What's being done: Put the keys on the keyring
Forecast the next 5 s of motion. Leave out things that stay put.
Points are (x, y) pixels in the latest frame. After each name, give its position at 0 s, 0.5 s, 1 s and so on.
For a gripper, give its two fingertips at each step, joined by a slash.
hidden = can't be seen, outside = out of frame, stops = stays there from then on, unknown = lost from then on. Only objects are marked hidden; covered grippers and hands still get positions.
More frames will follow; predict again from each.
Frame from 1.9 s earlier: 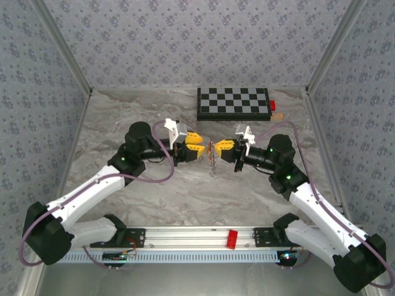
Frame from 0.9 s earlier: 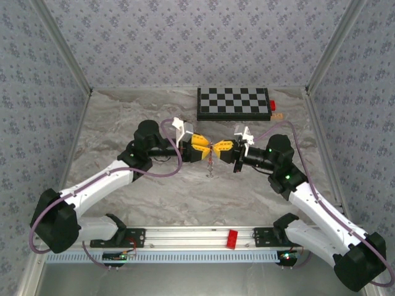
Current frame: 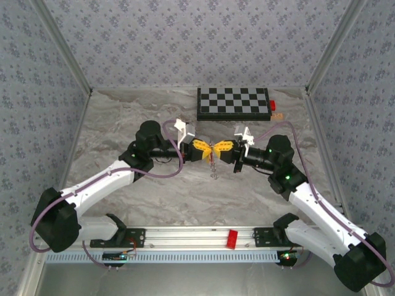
metal keyring with red grip and yellow-tagged keys: (212, 158) (211, 160) (210, 164) (208, 168) (207, 171) (207, 172) (207, 170) (207, 162) (208, 158) (212, 155) (215, 158)
robot's left gripper: (211, 149)/(211, 149) (211, 150)/(211, 150) (205, 159)/(205, 159) (205, 162)/(205, 162) (205, 163)/(205, 163) (205, 164)/(205, 164) (202, 155)/(204, 161) (203, 147)/(205, 154) (205, 146)/(206, 151) (209, 153)/(209, 154) (210, 155)/(211, 160)
robot's right gripper: (214, 148)/(214, 148) (219, 153)/(222, 147) (216, 154)/(220, 148) (209, 160)/(212, 155) (208, 163)/(211, 158) (207, 164)/(207, 164) (210, 160)/(210, 160) (212, 147)/(212, 147) (209, 148)/(209, 148) (210, 147)/(210, 147) (212, 147)/(212, 147)

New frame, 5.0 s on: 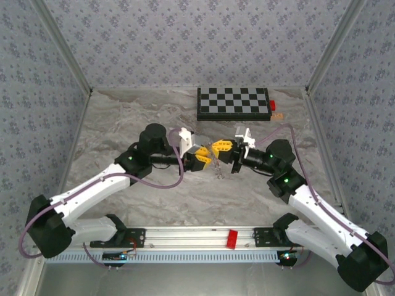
metal keyring with red grip and yellow-tagged keys: (215, 158) (213, 158) (212, 160) (212, 161) (212, 162) (209, 162) (206, 166) (206, 168) (205, 169) (209, 164) (208, 152)
robot's left gripper: (211, 155)/(211, 160) (206, 148)/(207, 153) (208, 148)/(209, 153) (210, 151)/(210, 151) (209, 153)/(209, 153) (206, 154)/(206, 154) (204, 160)/(204, 160) (204, 160)/(204, 160) (204, 161)/(204, 161) (199, 150)/(200, 157) (200, 142)/(202, 149)
robot's right gripper: (212, 147)/(212, 147) (213, 147)/(213, 147) (212, 148)/(212, 148) (211, 149)/(211, 149) (211, 151)/(211, 151) (216, 152)/(219, 147) (210, 159)/(213, 152) (207, 161)/(209, 156) (206, 160)/(206, 160) (210, 158)/(210, 158) (211, 142)/(211, 142)

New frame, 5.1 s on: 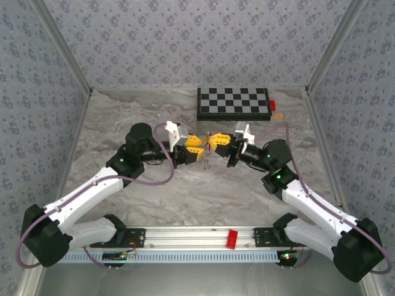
metal keyring with red grip and yellow-tagged keys: (207, 150) (208, 150) (209, 151) (210, 151) (210, 153) (210, 155) (209, 157) (209, 160) (207, 163) (206, 166) (205, 167)
robot's left gripper: (202, 142)/(204, 149) (205, 145)/(206, 147) (210, 149)/(210, 150) (202, 141)/(204, 147) (203, 138)/(204, 144) (206, 141)/(207, 146) (207, 144)/(207, 144) (206, 149)/(206, 149) (204, 155)/(204, 155) (204, 157)/(204, 157) (204, 158)/(204, 158)
robot's right gripper: (210, 139)/(210, 139) (210, 139)/(210, 139) (210, 140)/(210, 140) (210, 140)/(210, 140) (210, 142)/(210, 142) (209, 144)/(209, 144) (208, 145)/(208, 145) (212, 149)/(214, 145) (210, 155)/(213, 150) (208, 160)/(210, 154) (207, 160)/(208, 157)

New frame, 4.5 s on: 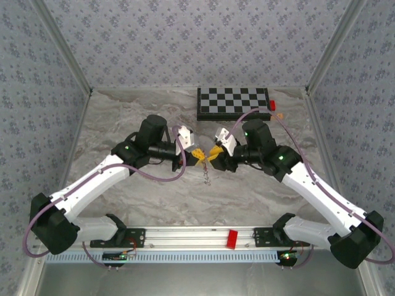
metal keyring with red grip and yellow-tagged keys: (206, 166) (205, 167) (205, 168) (207, 163) (208, 152) (209, 148) (210, 147) (210, 148) (209, 149) (207, 151) (207, 154)
robot's left gripper: (204, 157)/(204, 157) (204, 158)/(204, 158) (204, 159)/(204, 159) (200, 147)/(201, 153) (199, 140)/(201, 146) (206, 143)/(208, 149) (207, 140)/(210, 147) (209, 143)/(209, 144) (206, 145)/(206, 145) (203, 146)/(203, 146) (204, 148)/(204, 148)
robot's right gripper: (208, 160)/(210, 154) (207, 160)/(208, 157) (207, 160)/(207, 160) (209, 155)/(209, 155) (212, 140)/(212, 140) (211, 135)/(211, 135) (210, 136)/(210, 136) (210, 137)/(210, 137) (211, 138)/(211, 138) (210, 142)/(210, 142) (208, 145)/(208, 145)

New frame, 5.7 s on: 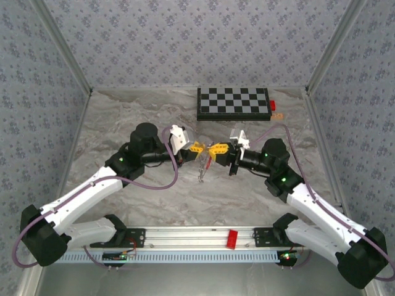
metal keyring with red grip and yellow-tagged keys: (206, 157) (210, 150) (218, 145) (230, 135) (236, 132) (237, 140) (231, 153) (225, 154) stops
robot's left gripper: (202, 148)/(202, 148) (206, 146)/(206, 146) (212, 135)/(212, 135) (225, 128)/(225, 128) (237, 126)/(237, 126) (229, 139)/(229, 139) (213, 147)/(213, 147) (203, 156)/(203, 156) (198, 158)/(200, 160) (185, 150)/(193, 155) (138, 133)/(160, 134)
robot's right gripper: (210, 150)/(210, 150) (215, 150)/(215, 150) (226, 158)/(236, 147) (242, 155)/(263, 146) (256, 153)/(279, 151) (256, 153)/(279, 152) (255, 154)/(277, 152) (254, 154)/(277, 152) (254, 154)/(276, 152) (254, 154)/(276, 152) (251, 152)/(274, 152)

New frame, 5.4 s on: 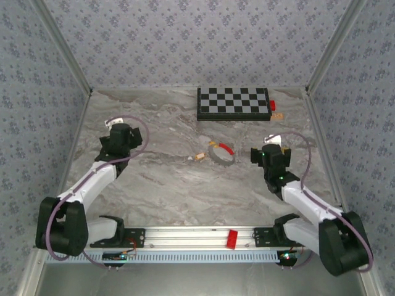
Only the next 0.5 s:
robot's left gripper: (109, 137)/(132, 131) (103, 147)/(124, 142)
robot's right gripper: (258, 149)/(281, 149) (267, 143)/(289, 146)

